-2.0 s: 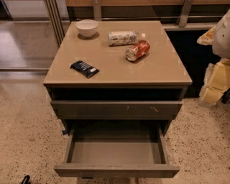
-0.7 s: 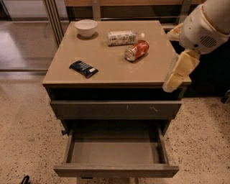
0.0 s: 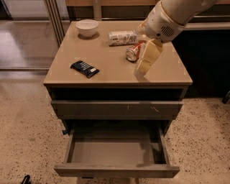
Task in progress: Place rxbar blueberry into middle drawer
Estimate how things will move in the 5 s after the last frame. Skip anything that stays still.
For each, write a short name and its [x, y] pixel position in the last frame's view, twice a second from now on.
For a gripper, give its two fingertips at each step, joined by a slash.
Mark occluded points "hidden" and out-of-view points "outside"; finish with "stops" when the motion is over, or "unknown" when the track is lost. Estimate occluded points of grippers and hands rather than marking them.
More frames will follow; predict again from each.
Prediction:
robot gripper: [138, 75]/[137, 32] [133, 75]/[133, 33] [123, 73]/[121, 33] [111, 71]/[108, 33] [103, 69]/[101, 33] [97, 71]/[99, 38] [95, 72]/[98, 40] [92, 74]/[97, 43] [89, 77]/[96, 45] [84, 76]/[91, 46] [82, 77]/[89, 47]

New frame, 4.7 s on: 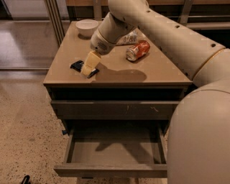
robot gripper: [83, 76]/[89, 46] [82, 78]/[88, 48] [81, 81]/[88, 51] [79, 83]/[89, 53] [77, 84]/[88, 54] [76, 84]/[87, 56] [76, 82]/[86, 59] [77, 80]/[85, 63] [77, 79]/[84, 66] [77, 78]/[84, 66] [77, 75]/[82, 65]

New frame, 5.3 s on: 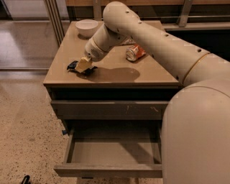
dark blue rxbar snack bar: [82, 68] [86, 67] [91, 71] [95, 76] [98, 81] [103, 87] [112, 98] [123, 107] [130, 111] [131, 113] [132, 115]
robot gripper: [77, 71]/[81, 63] [80, 70]/[84, 62] [85, 74]/[88, 64] [89, 80]/[93, 68] [92, 84]/[96, 72] [97, 91]/[102, 78] [106, 101]/[112, 88] [114, 109]/[123, 97] [121, 113]/[130, 102] [122, 115]/[131, 104] [123, 116]/[132, 106]

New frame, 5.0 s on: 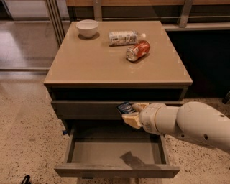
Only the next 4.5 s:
dark blue rxbar snack bar: [132, 115] [132, 123] [134, 133] [134, 139] [135, 144] [134, 145] [134, 146] [134, 147] [137, 153] [140, 158]
robot gripper: [123, 116]/[132, 106] [124, 125]/[133, 116] [127, 133]/[135, 126] [128, 138]/[136, 132] [129, 143]/[137, 138] [129, 145]/[137, 139] [128, 146]/[136, 141] [128, 147]/[136, 142] [125, 150]/[138, 141] [121, 153]/[140, 140]

